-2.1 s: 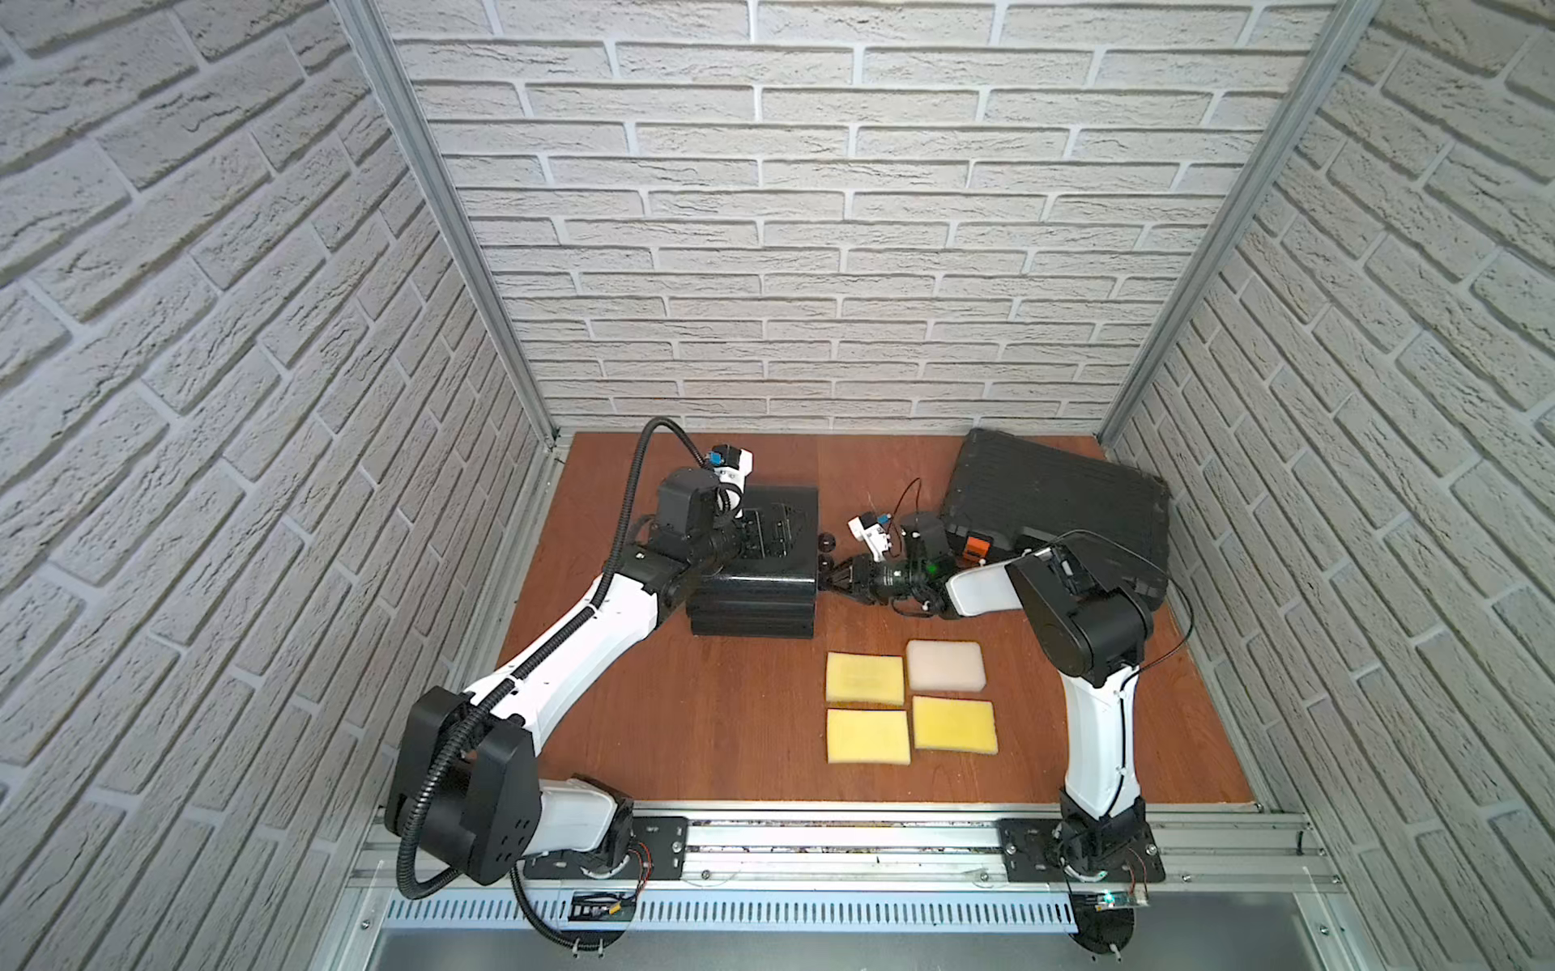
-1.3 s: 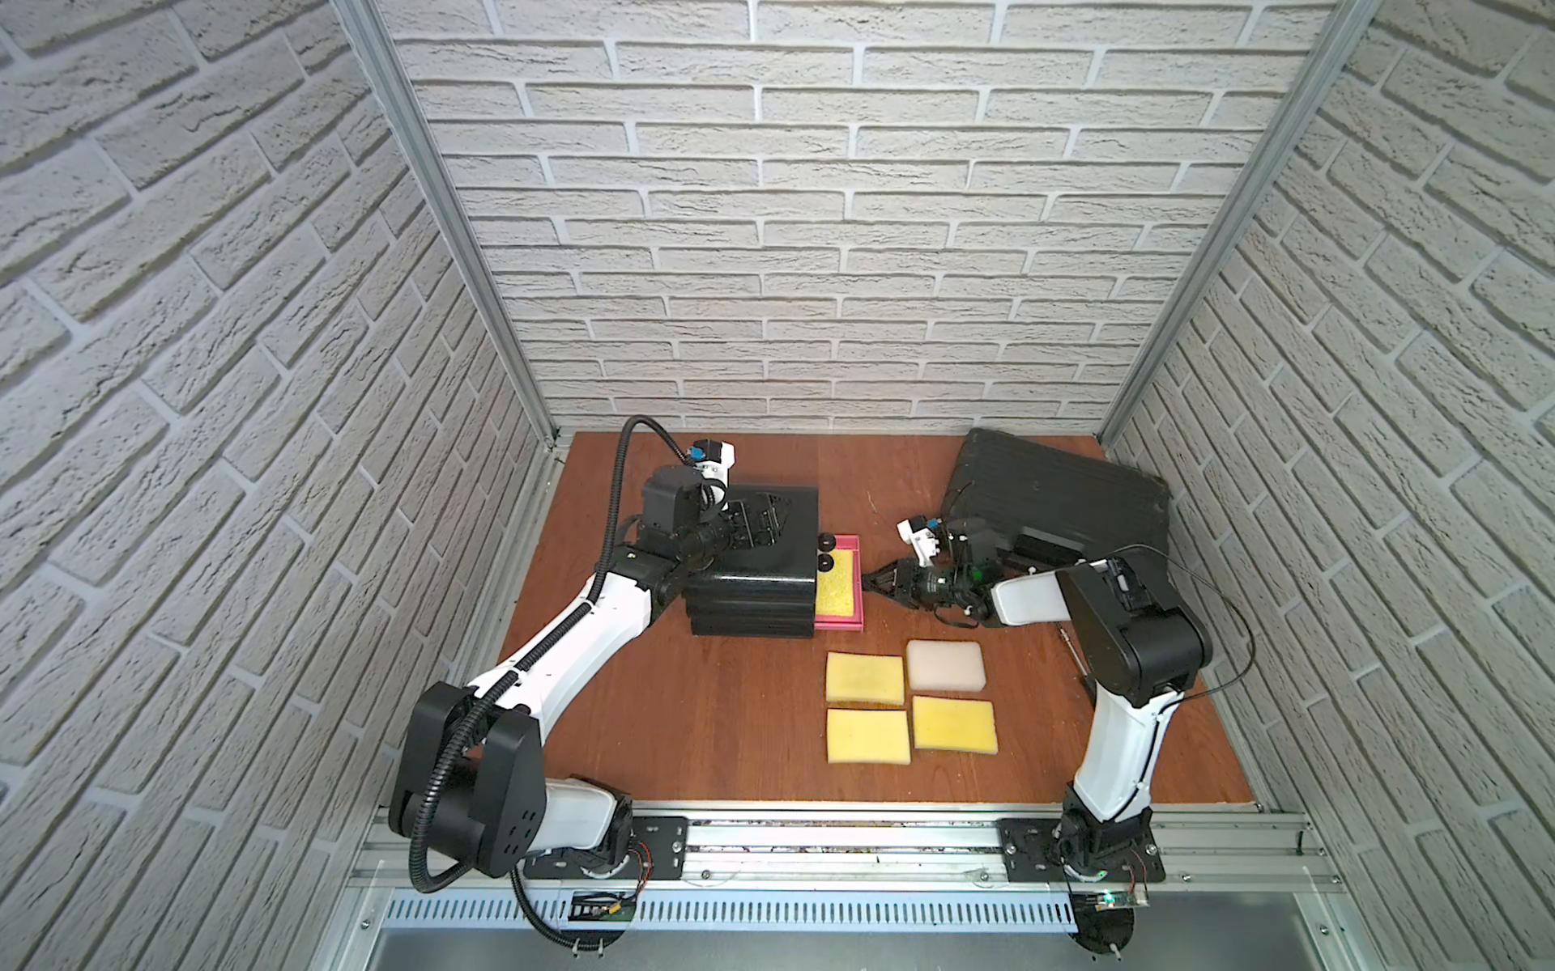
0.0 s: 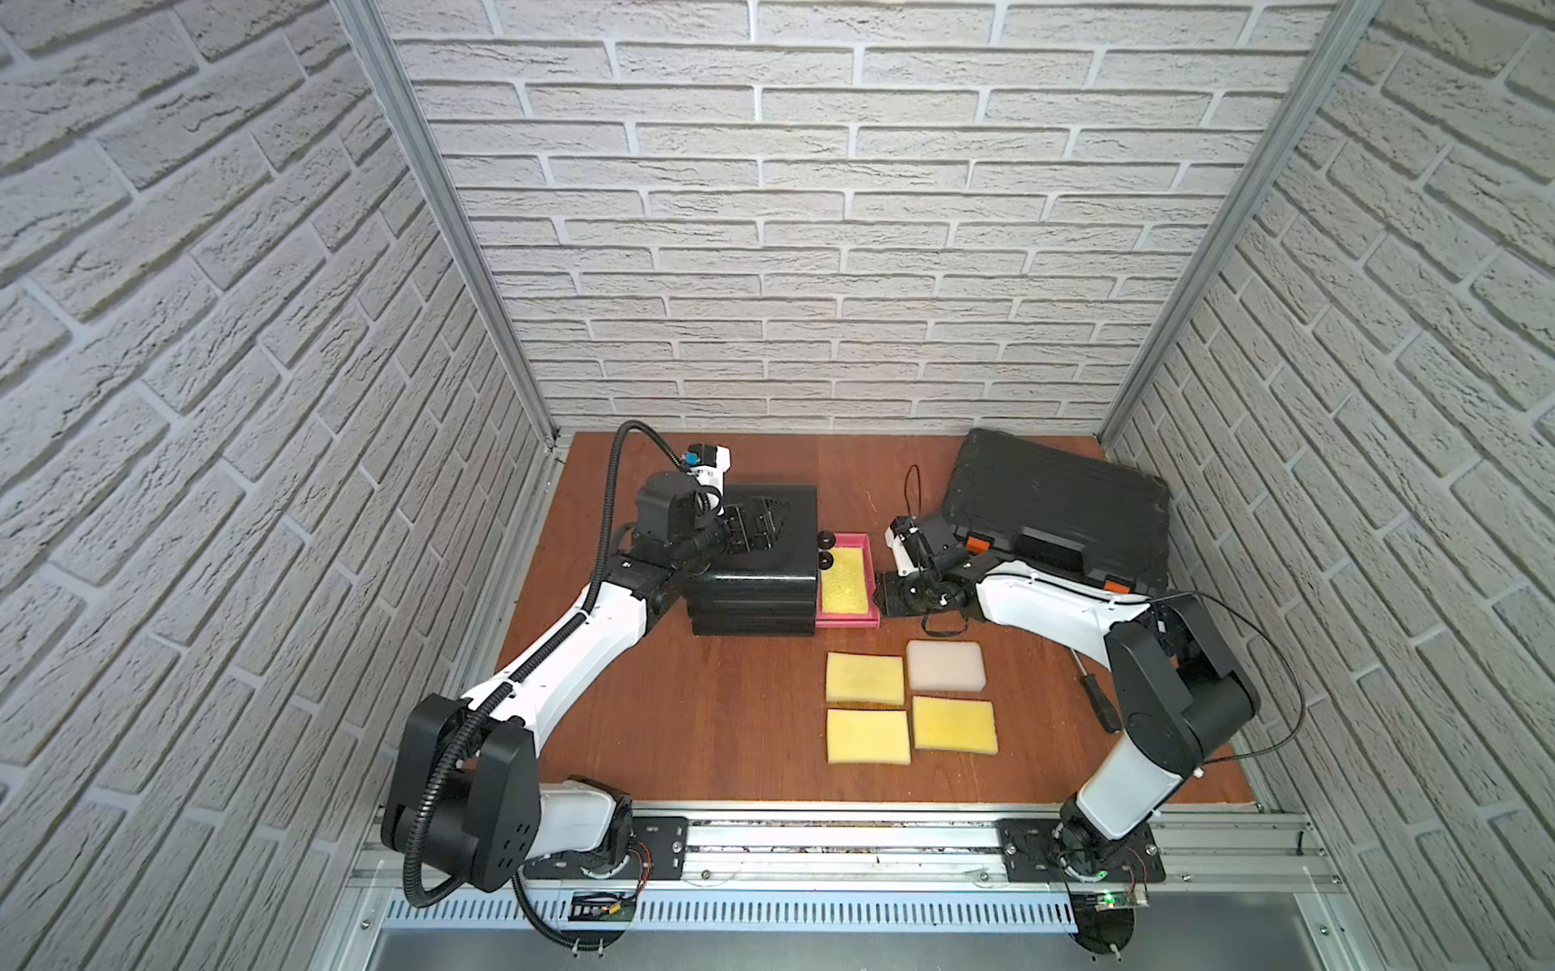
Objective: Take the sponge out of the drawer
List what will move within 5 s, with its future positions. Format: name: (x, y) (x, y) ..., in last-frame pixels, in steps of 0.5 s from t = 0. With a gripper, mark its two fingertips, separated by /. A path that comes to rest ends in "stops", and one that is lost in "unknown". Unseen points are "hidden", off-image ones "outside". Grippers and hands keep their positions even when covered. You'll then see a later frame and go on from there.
yellow sponge: (843, 580) (855, 578) (861, 578) hidden hidden hidden (865, 575) (867, 573) hidden (872, 532) (858, 541)
robot's left gripper: (742, 511)/(788, 506) (741, 512)/(788, 508) (741, 513)/(787, 509) (738, 517)/(785, 514) (730, 525)/(777, 520) (730, 524)/(777, 519) (730, 524)/(777, 520) (730, 524)/(777, 519) (730, 525)/(777, 520) (736, 537)/(781, 529) (765, 550)/(796, 540)
robot's right gripper: (874, 598)/(895, 597) (889, 604)/(896, 603) (890, 601)/(912, 598) (852, 592)/(873, 586) (827, 585)/(847, 577) (838, 596)/(861, 588) (844, 602)/(867, 595) (851, 594)/(860, 592) (851, 583)/(853, 582) (884, 562)/(886, 561) (876, 581)/(877, 580)

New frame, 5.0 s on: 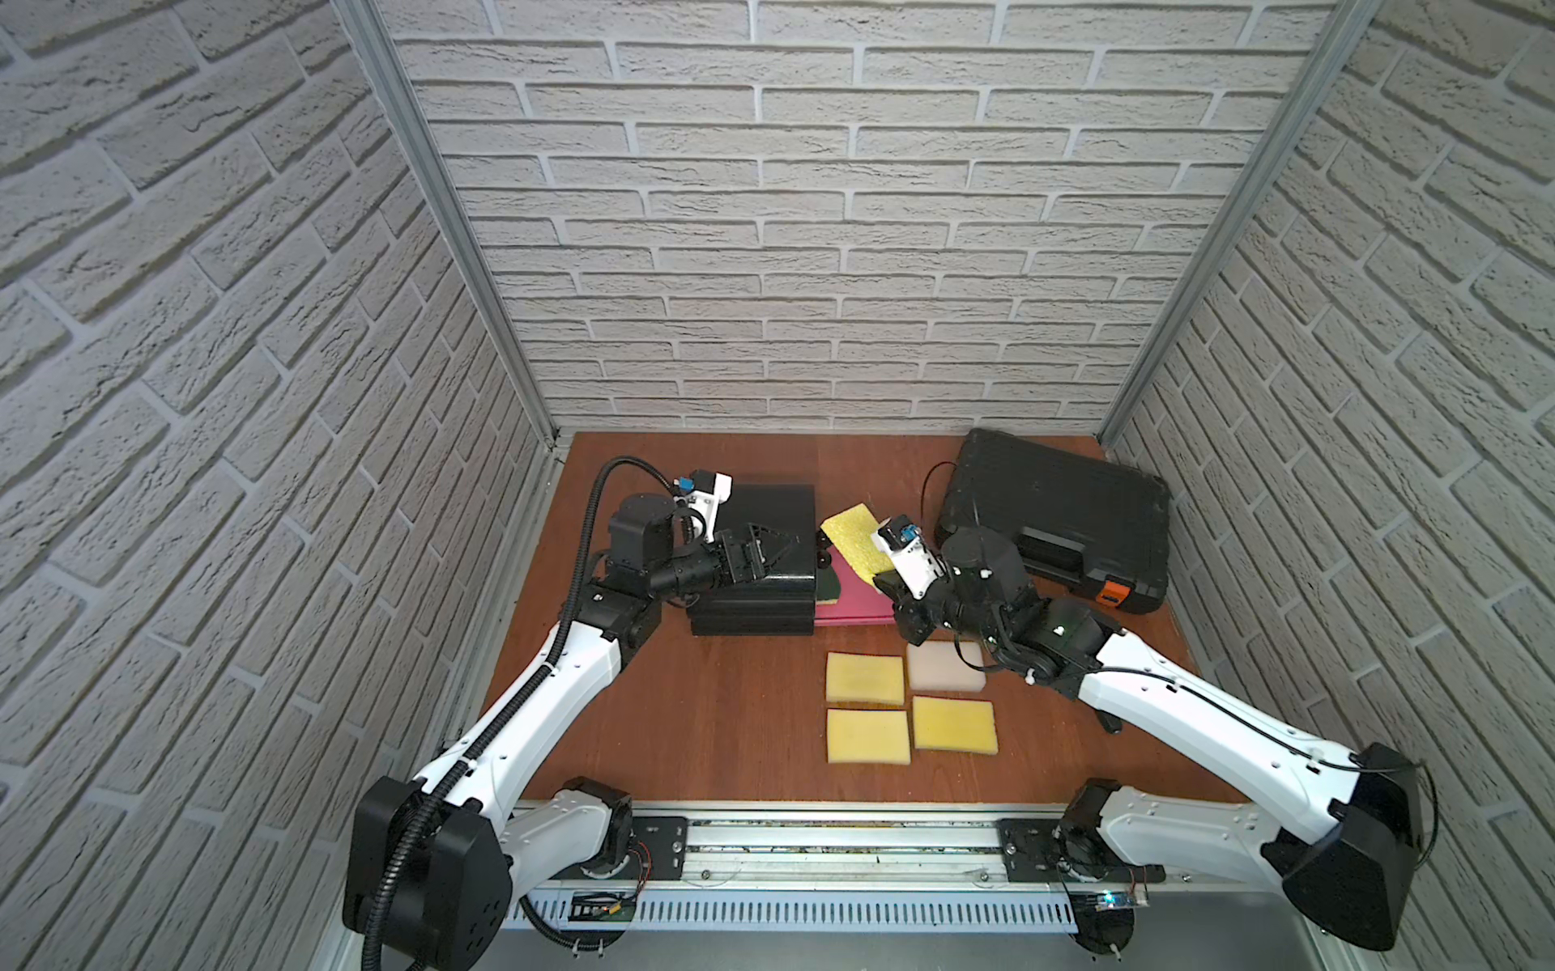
yellow sponge: (858, 541) (845, 570) (845, 573) (838, 567) (826, 562) (807, 558) (785, 570) (765, 604) (745, 635) (749, 662) (758, 675)
robot's left gripper: (765, 550)/(796, 540) (792, 562)/(816, 548) (814, 563)/(824, 557) (826, 557)/(827, 556) (809, 547)/(810, 546) (776, 550)/(777, 550) (755, 565)/(756, 565) (736, 600)/(737, 599) (715, 633)/(717, 633) (720, 667)/(722, 666) (730, 674)/(731, 673)
robot's right gripper: (876, 581)/(877, 580) (871, 608)/(872, 606) (867, 612)/(868, 611) (868, 611)/(870, 606) (860, 597)/(903, 552) (881, 566)/(938, 534) (886, 558)/(947, 532) stops

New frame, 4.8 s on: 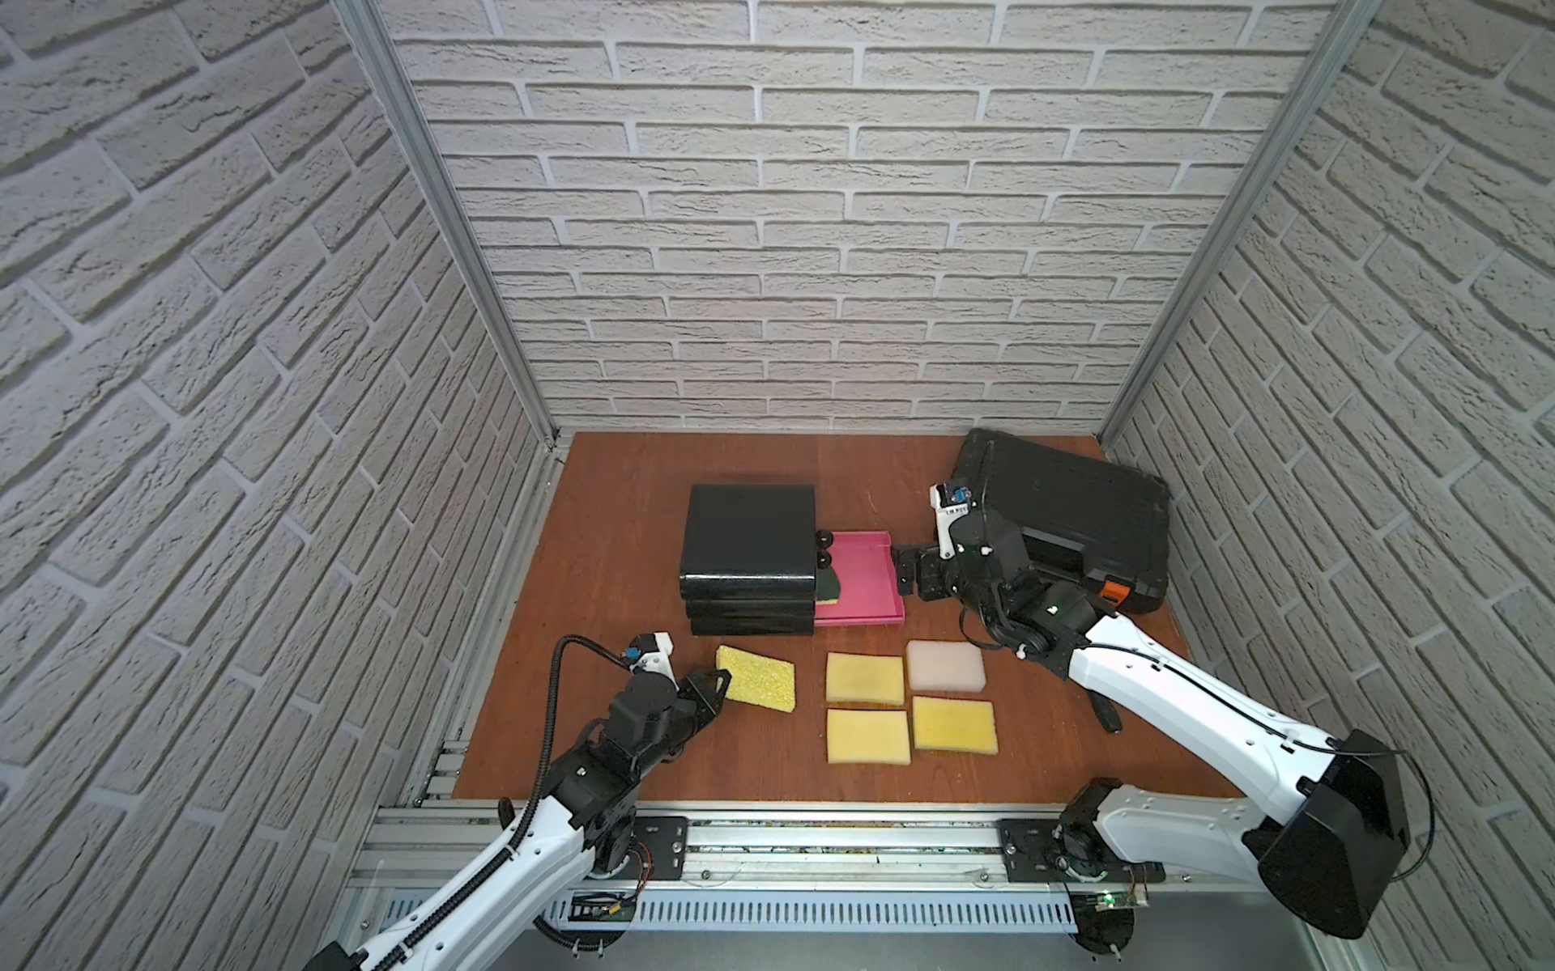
green wavy scouring sponge: (819, 575) (819, 575) (819, 575) (819, 575) (819, 575) (819, 575) (870, 529) (858, 563) (847, 581) (827, 603) (793, 653)
robot's left gripper: (727, 677)/(728, 675) (734, 684)/(736, 682) (736, 686)/(749, 675) (720, 686)/(756, 654) (702, 671)/(740, 644) (691, 659)/(736, 636) (697, 609)/(754, 603) (761, 553)/(810, 566) (798, 555)/(828, 562) (816, 572)/(818, 573) (758, 644)/(760, 644)
robot's right gripper: (895, 547)/(956, 537) (891, 551)/(951, 540) (883, 560)/(942, 549) (856, 587)/(902, 577) (820, 588)/(854, 583) (828, 580)/(830, 580) (889, 542)/(892, 542) (888, 572)/(889, 571) (866, 598)/(867, 596) (857, 600)/(867, 585) (876, 565)/(909, 543)

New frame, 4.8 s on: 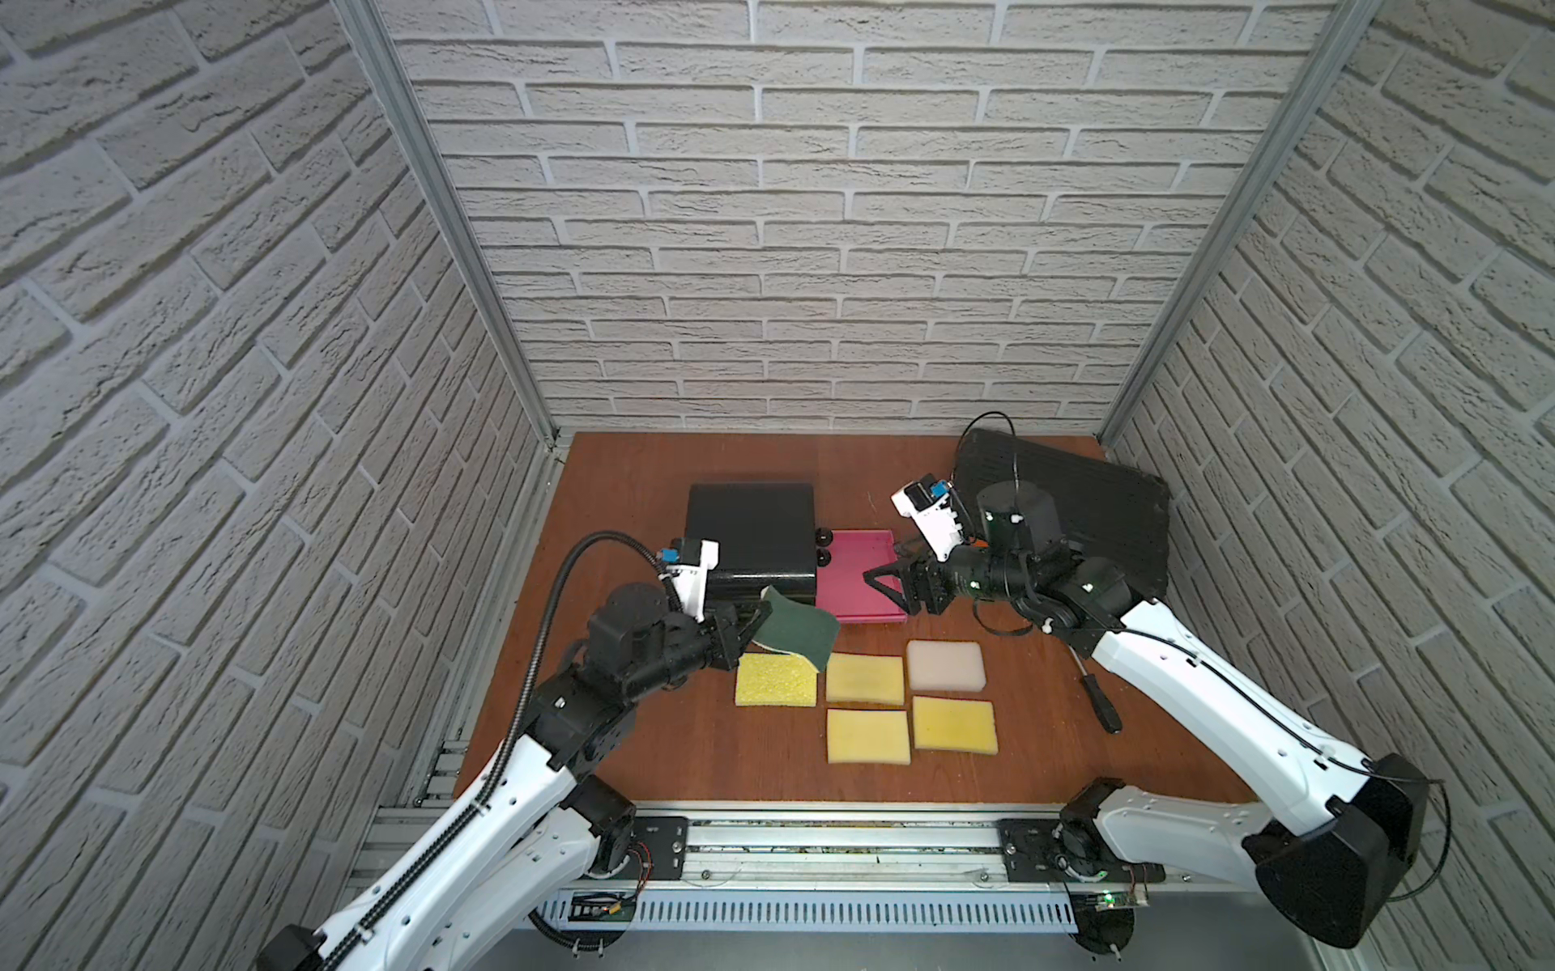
pink drawer: (848, 575) (848, 575) (848, 575) (848, 575) (848, 575) (848, 575) (848, 575) (807, 577) (773, 578) stops
green wavy scouring sponge: (794, 629) (790, 689) (785, 733) (777, 743) stops
robot's left gripper: (769, 608)/(771, 608) (765, 680)/(767, 679) (756, 718)/(758, 717) (749, 731)/(751, 730) (719, 739)/(762, 717) (680, 662)/(738, 643) (635, 593)/(687, 562) (683, 569)/(727, 545) (690, 566)/(732, 544) (678, 567)/(723, 546) (565, 595)/(624, 573)
robot's right gripper: (865, 577)/(893, 551) (874, 560)/(910, 542) (872, 566)/(910, 551) (872, 568)/(910, 554) (873, 568)/(910, 554) (927, 566)/(968, 568) (923, 592)/(961, 596) (884, 588)/(917, 589) (824, 596)/(854, 594) (837, 593)/(870, 591) (957, 533)/(1022, 530)

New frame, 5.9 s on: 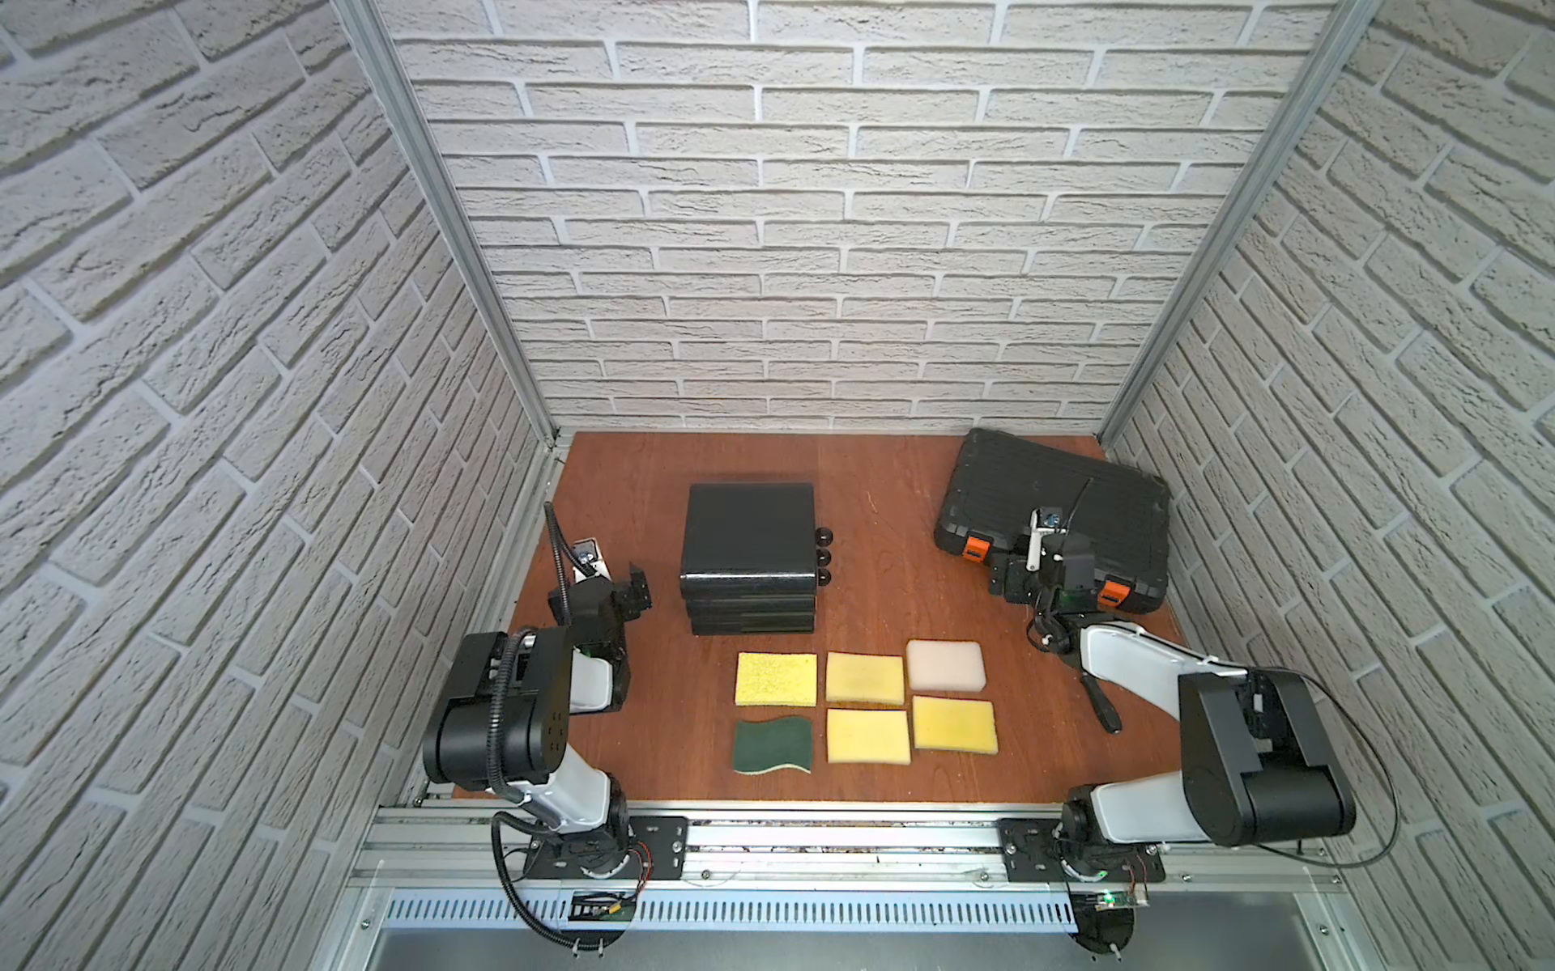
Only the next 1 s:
robot's right gripper: (998, 559)/(1057, 563) (975, 586)/(1033, 583) (980, 565)/(1039, 565)

